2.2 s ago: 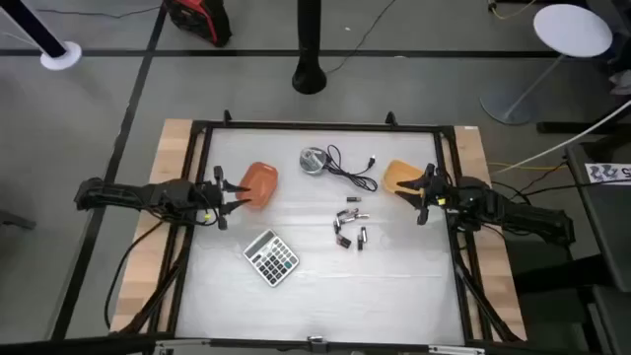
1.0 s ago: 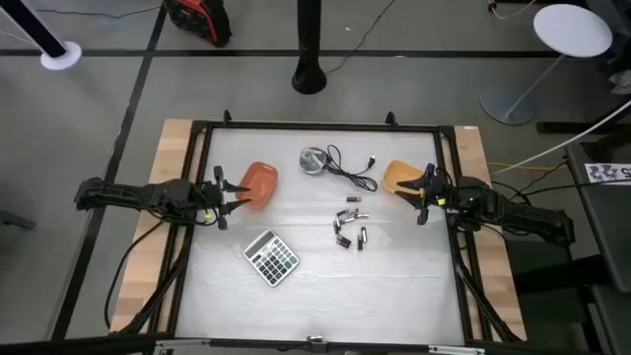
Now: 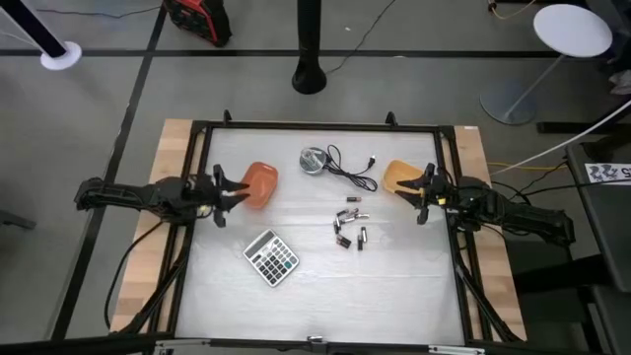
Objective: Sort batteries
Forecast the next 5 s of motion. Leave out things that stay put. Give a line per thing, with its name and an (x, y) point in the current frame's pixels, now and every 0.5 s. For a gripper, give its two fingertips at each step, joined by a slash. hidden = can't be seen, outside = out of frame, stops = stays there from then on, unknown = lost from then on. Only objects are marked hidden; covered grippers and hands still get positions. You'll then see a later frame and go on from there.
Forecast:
robot's left gripper: (249, 186)/(250, 193) (225, 162)/(225, 170) (263, 171)/(264, 178) (320, 168)/(323, 178) (353, 171)/(355, 179) (358, 189)/(360, 197) (350, 195)/(352, 202) stops

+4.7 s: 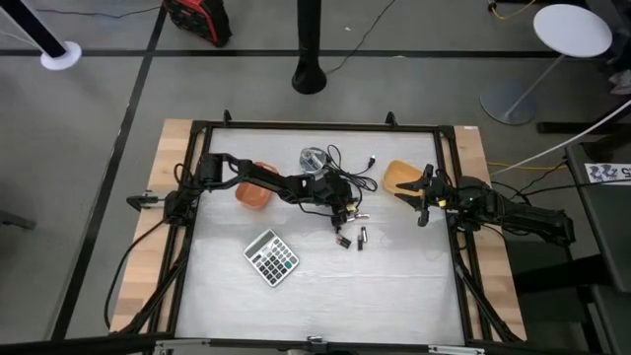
black and copper battery: (335, 227) (335, 227) (335, 227) (335, 227) (335, 227) (335, 227) (335, 227) (334, 227) (331, 228) (326, 229) (321, 230)
robot's left gripper: (350, 200)/(351, 202) (353, 194)/(354, 196) (334, 184)/(334, 187) (269, 189)/(271, 191) (248, 190)/(252, 195) (259, 189)/(264, 195) (265, 188)/(270, 195) (266, 188)/(271, 195) (267, 188)/(272, 194) (273, 187)/(278, 194) (294, 183)/(298, 189)
robot's right gripper: (395, 194)/(396, 187) (395, 196)/(396, 188) (392, 201)/(392, 193) (382, 203)/(382, 195) (371, 208)/(371, 201) (367, 215)/(367, 208) (366, 217)/(366, 211) (365, 219)/(365, 213) (365, 216)/(365, 215) (363, 215)/(364, 214) (372, 207)/(372, 206)

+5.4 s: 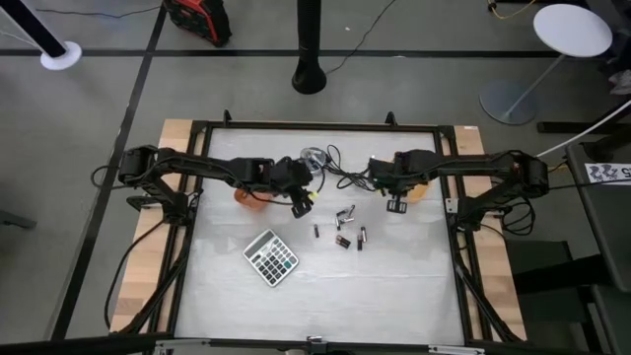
robot's left gripper: (309, 185)/(312, 193) (311, 210)/(311, 219) (305, 224)/(301, 232) (298, 231)/(293, 238) (295, 236)/(294, 237) (299, 236)/(299, 237) (300, 218)/(300, 218) (265, 183)/(266, 185) (258, 181)/(260, 186) (268, 178)/(271, 186) (270, 178)/(273, 186)
robot's right gripper: (396, 187)/(396, 185) (412, 185)/(412, 183) (410, 187)/(411, 181) (408, 189)/(410, 178) (406, 189)/(408, 178) (406, 189)/(408, 178) (406, 189)/(408, 178) (406, 189)/(408, 178) (399, 191)/(399, 180) (385, 222)/(380, 212) (373, 236)/(364, 230)

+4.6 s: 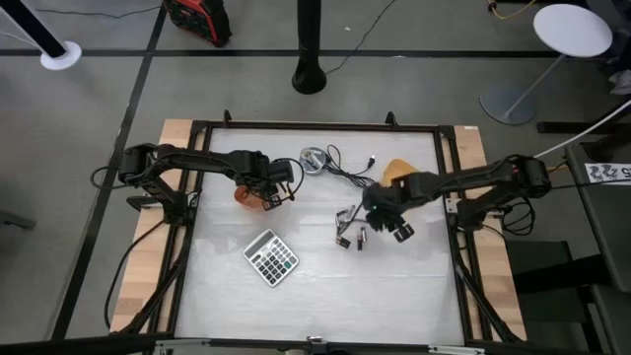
robot's left gripper: (268, 178)/(271, 186) (271, 177)/(274, 185) (273, 177)/(276, 185) (274, 177)/(277, 185) (275, 176)/(278, 185) (291, 181)/(294, 190) (312, 191)/(314, 201) (334, 207)/(335, 216) (342, 227)/(342, 237) (348, 233)/(347, 242) (344, 232)/(343, 242)
robot's right gripper: (381, 226)/(374, 216) (372, 237)/(363, 230) (368, 240)/(359, 234) (367, 237)/(363, 234) (368, 234)/(367, 233) (377, 223)/(376, 222) (399, 200)/(398, 199) (407, 183)/(407, 182) (404, 177)/(403, 170) (400, 179)/(399, 170) (399, 179)/(398, 170)

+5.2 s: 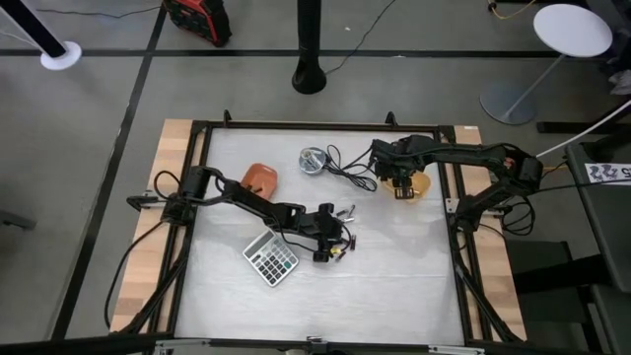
black and copper battery: (344, 240) (344, 240) (344, 240) hidden hidden hidden hidden hidden (254, 197) stops
robot's left gripper: (342, 233)/(341, 242) (342, 236)/(341, 240) (341, 235)/(341, 238) (330, 227)/(330, 230) (274, 193)/(275, 196) (253, 187)/(255, 190) (261, 183)/(266, 192) (289, 187)/(294, 196) (318, 219)/(321, 229) (338, 246)/(340, 257) (343, 254)/(345, 265)
robot's right gripper: (398, 181)/(398, 171) (390, 201)/(389, 192) (374, 238)/(368, 229) (363, 249)/(356, 239) (352, 251)/(345, 242) (348, 252)/(342, 243) (358, 252)/(351, 244) (360, 250)/(353, 243) (360, 249)/(354, 243) stops

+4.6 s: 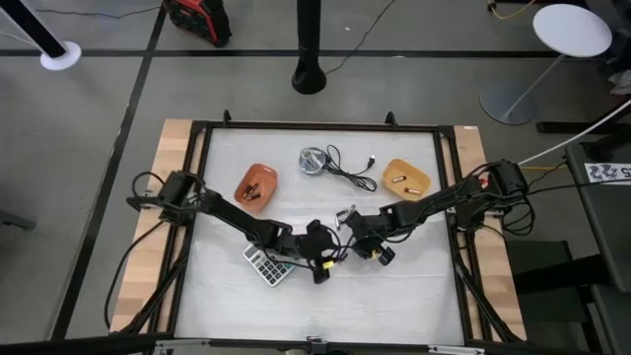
black and copper battery: (342, 258) (342, 258) (341, 258) (341, 258) hidden hidden hidden hidden hidden (288, 244) (288, 244)
black and silver battery: (342, 213) (342, 213) (342, 213) (342, 213) (342, 211) (342, 207) (342, 196) (342, 190) (342, 189) (342, 188) hidden
robot's left gripper: (340, 248)/(342, 258) (345, 256)/(346, 267) (341, 253)/(343, 263) (337, 251)/(338, 261) (338, 252)/(338, 254) (338, 252)/(338, 252) (339, 247)/(340, 251) (296, 233)/(300, 242) (284, 226)/(287, 233) (261, 194)/(265, 198) (256, 189)/(259, 193)
robot's right gripper: (357, 246)/(356, 245) (357, 246)/(356, 244) (357, 246)/(356, 244) (357, 246)/(356, 244) (357, 246)/(356, 244) (357, 246)/(356, 244) (357, 246)/(356, 244) (357, 246)/(356, 244) (344, 243)/(343, 241) (304, 217)/(303, 215) (258, 199)/(257, 197)

